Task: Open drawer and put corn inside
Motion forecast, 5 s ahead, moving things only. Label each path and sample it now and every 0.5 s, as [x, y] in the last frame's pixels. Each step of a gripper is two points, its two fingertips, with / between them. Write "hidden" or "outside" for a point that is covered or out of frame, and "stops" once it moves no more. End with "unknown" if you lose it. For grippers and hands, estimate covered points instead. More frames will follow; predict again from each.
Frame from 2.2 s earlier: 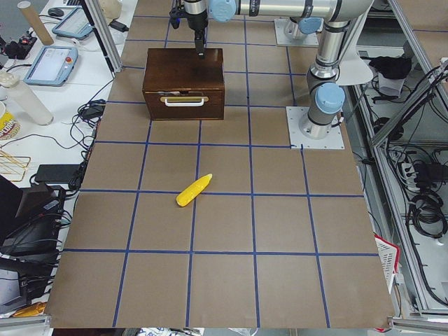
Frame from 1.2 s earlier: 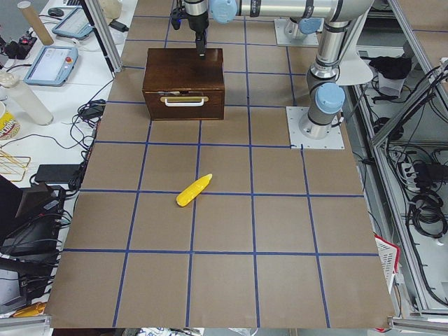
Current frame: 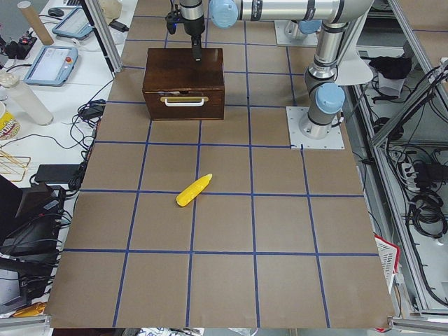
robot's left gripper: [199, 64]/[199, 50] [191, 81]/[192, 64] [185, 102]/[188, 83] [183, 112]/[185, 92] [185, 118]/[186, 99] [187, 119]/[188, 100] [187, 120]/[188, 101] stops

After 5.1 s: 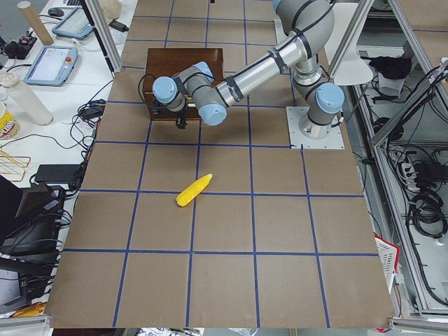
wooden drawer with white handle: [185, 99] [185, 100] [185, 101] [185, 102] [185, 104] [185, 107] [185, 110] [185, 113] [185, 116] [185, 117] [185, 119]
robot's left gripper: [185, 124]/[187, 105] [185, 125]/[186, 107] [183, 126]/[185, 107] [183, 130]/[185, 111] [184, 134]/[186, 115] [183, 136]/[187, 117] [184, 137]/[187, 118] [184, 143]/[188, 124] [183, 150]/[187, 130] [183, 156]/[188, 136] [183, 156]/[188, 136]

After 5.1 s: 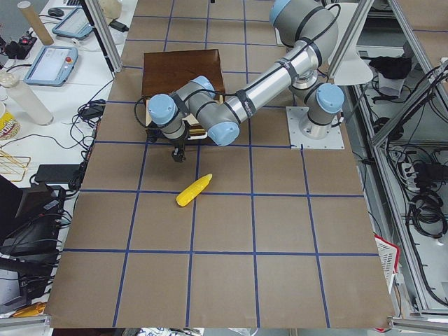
yellow corn cob: [193, 190] [193, 190] [193, 190] [193, 190] [192, 187] [189, 180] [186, 172] [182, 155] [179, 126] [183, 110] [185, 107]
robot's left gripper: [184, 159]/[188, 139] [188, 183]/[187, 162] [194, 194]/[187, 175] [198, 196]/[188, 180] [199, 198]/[188, 183] [197, 199]/[192, 192] [191, 191]/[187, 183] [179, 160]/[177, 152] [175, 125]/[175, 119] [178, 110]/[179, 104] [185, 112]/[185, 107]

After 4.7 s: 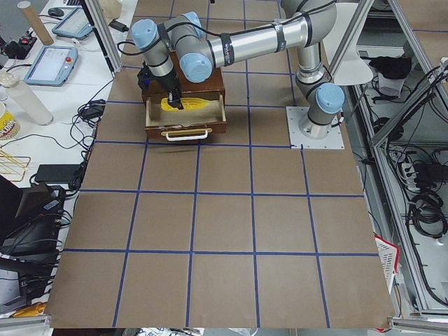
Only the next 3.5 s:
yellow corn cob: [185, 104] [186, 109] [187, 114] stops
robot's left gripper: [182, 109]/[182, 104] [184, 114]/[185, 109] [185, 119]/[185, 115] [182, 120]/[183, 107] [178, 114]/[180, 97] [173, 85]/[177, 70] [185, 65]/[188, 51] [198, 56]/[202, 42]

